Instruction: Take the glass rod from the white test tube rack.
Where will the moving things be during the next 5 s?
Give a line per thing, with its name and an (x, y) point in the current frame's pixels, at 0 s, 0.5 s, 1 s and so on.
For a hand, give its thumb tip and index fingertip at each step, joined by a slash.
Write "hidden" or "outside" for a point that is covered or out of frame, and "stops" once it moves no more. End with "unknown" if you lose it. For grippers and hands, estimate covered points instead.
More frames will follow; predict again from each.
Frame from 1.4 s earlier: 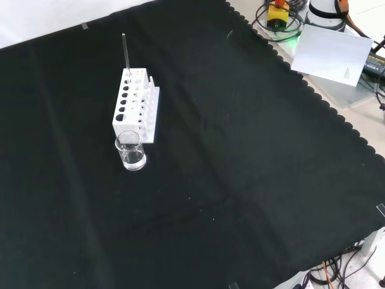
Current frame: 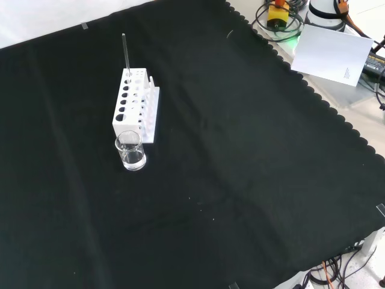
white five-fingered robot hand: outside outside outside outside (137, 1)/(105, 0) (135, 9)/(105, 4) (134, 19)/(106, 13) (133, 30)/(107, 26) (134, 41)/(111, 37) (134, 49)/(114, 46) (132, 48)/(114, 46)

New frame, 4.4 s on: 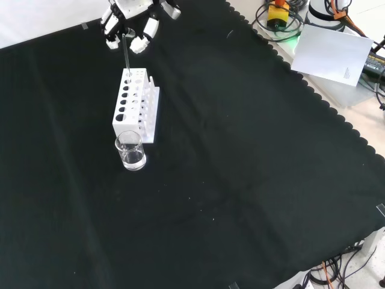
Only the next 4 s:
glass rod: (128, 64) (128, 64) (128, 64) (127, 61) (124, 53) (122, 44) (122, 34) (125, 32) (126, 32)
white five-fingered robot hand: (135, 49)/(114, 46) (132, 48)/(114, 46) (130, 47)/(114, 46) (129, 44)/(114, 43) (129, 35)/(116, 34) (129, 26)/(118, 25) (132, 14)/(122, 13) (136, 9)/(127, 6) (137, 8)/(128, 5)

